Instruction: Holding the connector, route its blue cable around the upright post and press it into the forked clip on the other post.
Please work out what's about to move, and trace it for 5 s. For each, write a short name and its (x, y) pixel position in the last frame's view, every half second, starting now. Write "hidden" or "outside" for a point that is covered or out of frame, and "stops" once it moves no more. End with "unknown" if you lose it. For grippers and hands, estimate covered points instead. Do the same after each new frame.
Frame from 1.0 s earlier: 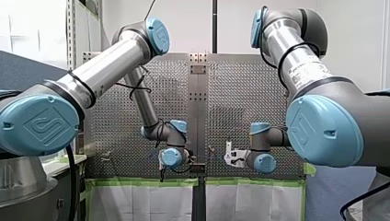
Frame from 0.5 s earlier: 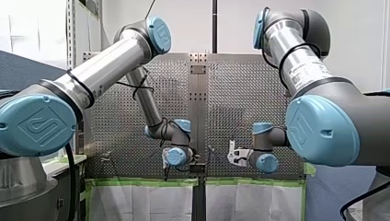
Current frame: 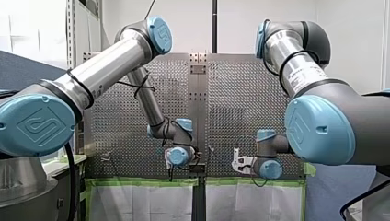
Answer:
thin blue cable with connector: (193, 155) (194, 155) (195, 154) (196, 154) (196, 154) (197, 152) stops
robot's left gripper: (196, 152) (195, 152) (195, 153) (195, 156) (198, 154) (193, 153) (191, 149) (190, 147) (188, 146) (187, 146) (191, 151)
robot's right gripper: (247, 162) (248, 161) (250, 160) (251, 160) (252, 159) (254, 157) (255, 153) (257, 148) (263, 147) stops

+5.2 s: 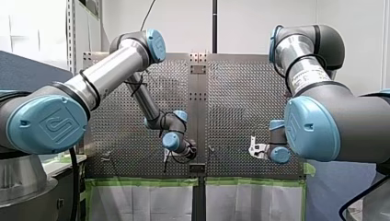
robot's left gripper: (195, 154) (205, 155) (208, 155) (210, 153) (210, 153) (209, 145) (204, 132) (199, 120) (196, 110) (190, 105) (178, 110)

